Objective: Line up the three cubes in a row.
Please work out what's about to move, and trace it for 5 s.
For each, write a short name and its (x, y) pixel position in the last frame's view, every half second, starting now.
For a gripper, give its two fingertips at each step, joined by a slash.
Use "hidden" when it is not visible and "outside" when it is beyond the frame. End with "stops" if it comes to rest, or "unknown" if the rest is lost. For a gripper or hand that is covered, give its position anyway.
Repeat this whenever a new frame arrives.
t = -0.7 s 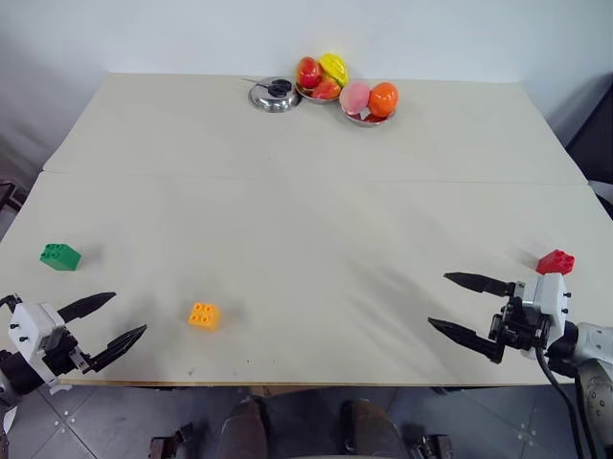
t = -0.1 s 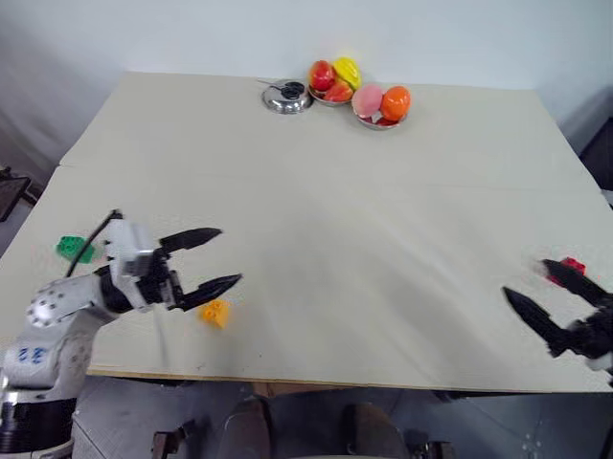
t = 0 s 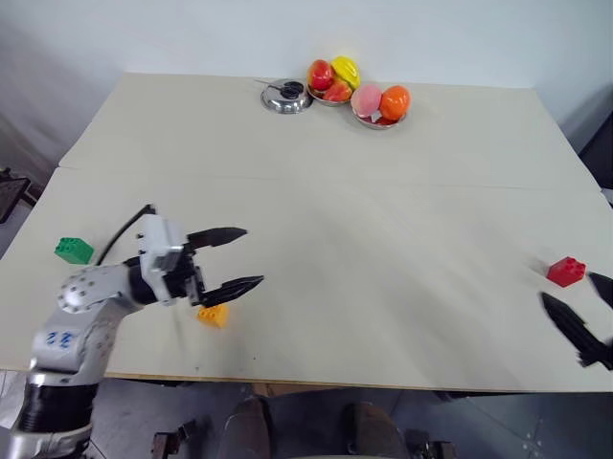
red toy block: (566, 272) (563, 268) (560, 264) (547, 261) (493, 256) (438, 252) (405, 246) (402, 244) (399, 242) stops
green toy block: (74, 251) (72, 255) (69, 258) (67, 260) (65, 261) (64, 261) (63, 261) (59, 262) stops
orange toy block: (213, 314) (211, 316) (208, 317) (206, 318) (205, 318) (204, 318) stops
left gripper: (248, 231)/(265, 277) (272, 242)/(286, 288) (280, 250)/(293, 296) (276, 255)/(290, 301) (270, 256)/(284, 302) (264, 258)/(278, 303) (242, 263)/(258, 304) (147, 284)/(180, 309) (52, 306)/(101, 314) (9, 300)/(59, 300) (25, 265)/(71, 262)
right gripper: (587, 273)/(540, 292) (599, 218)/(568, 287) (591, 222)/(566, 283) (556, 245)/(532, 276) (497, 242)/(484, 268) (439, 238)/(435, 261) (402, 235)/(405, 257) (397, 231)/(397, 267) (392, 227)/(389, 276) (381, 233)/(378, 286) (377, 241)/(375, 293)

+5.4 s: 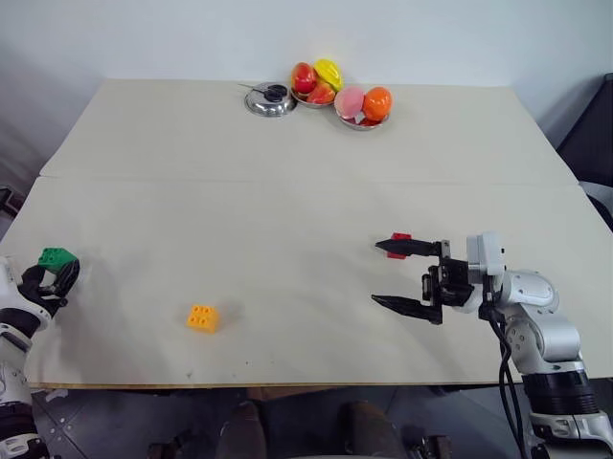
red toy block: (399, 246) (403, 247) (408, 248) (412, 249) (404, 247) (402, 247) (403, 247) (400, 246) (406, 247) (411, 249) (413, 250)
green toy block: (57, 261) (156, 255) (272, 249) (343, 245) (335, 243) (333, 243) (334, 243) (331, 243) (337, 243) (342, 244) (343, 244)
orange toy block: (202, 318) hidden hidden hidden (207, 318) (203, 319) (205, 317) (202, 316) (248, 271) (285, 239) (291, 236)
left gripper: (44, 264)/(78, 258) (149, 255)/(166, 259) (270, 244)/(275, 257) (343, 230)/(343, 252) (279, 221)/(287, 254) (146, 261)/(170, 291) (135, 296)/(157, 330) (203, 298)/(207, 332) (255, 260)/(257, 284) (291, 229)/(294, 251) (298, 228)/(301, 248)
right gripper: (374, 245)/(371, 296) (403, 255)/(393, 305) (439, 263)/(421, 312) (460, 268)/(436, 317) (431, 257)/(414, 308) (385, 253)/(382, 308) (378, 273)/(385, 332) (400, 284)/(402, 341) (415, 283)/(411, 337) (426, 284)/(414, 335) (430, 285)/(414, 335)

